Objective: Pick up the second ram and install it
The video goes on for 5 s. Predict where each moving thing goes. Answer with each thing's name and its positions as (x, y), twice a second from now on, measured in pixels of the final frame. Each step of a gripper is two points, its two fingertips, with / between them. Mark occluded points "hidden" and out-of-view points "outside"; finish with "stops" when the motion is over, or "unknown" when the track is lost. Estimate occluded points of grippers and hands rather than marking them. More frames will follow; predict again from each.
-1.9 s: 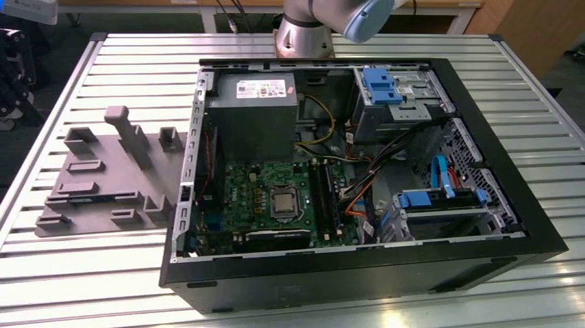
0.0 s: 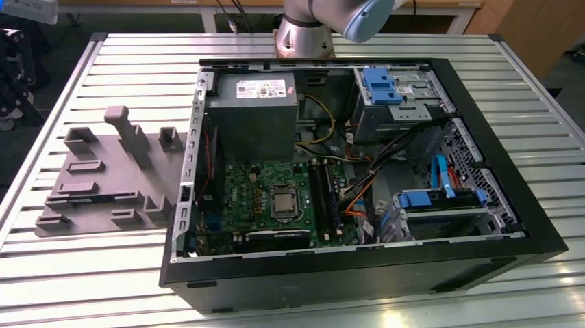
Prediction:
gripper: (43, 141)/(42, 141) (43, 141)/(42, 141) (43, 141)/(42, 141) (43, 141)/(42, 141) (43, 141)/(42, 141) (43, 141)/(42, 141) (45, 137)/(40, 145) (48, 131)/(37, 151) (51, 136)/(40, 155) (53, 139)/(42, 159) (53, 141)/(42, 160)

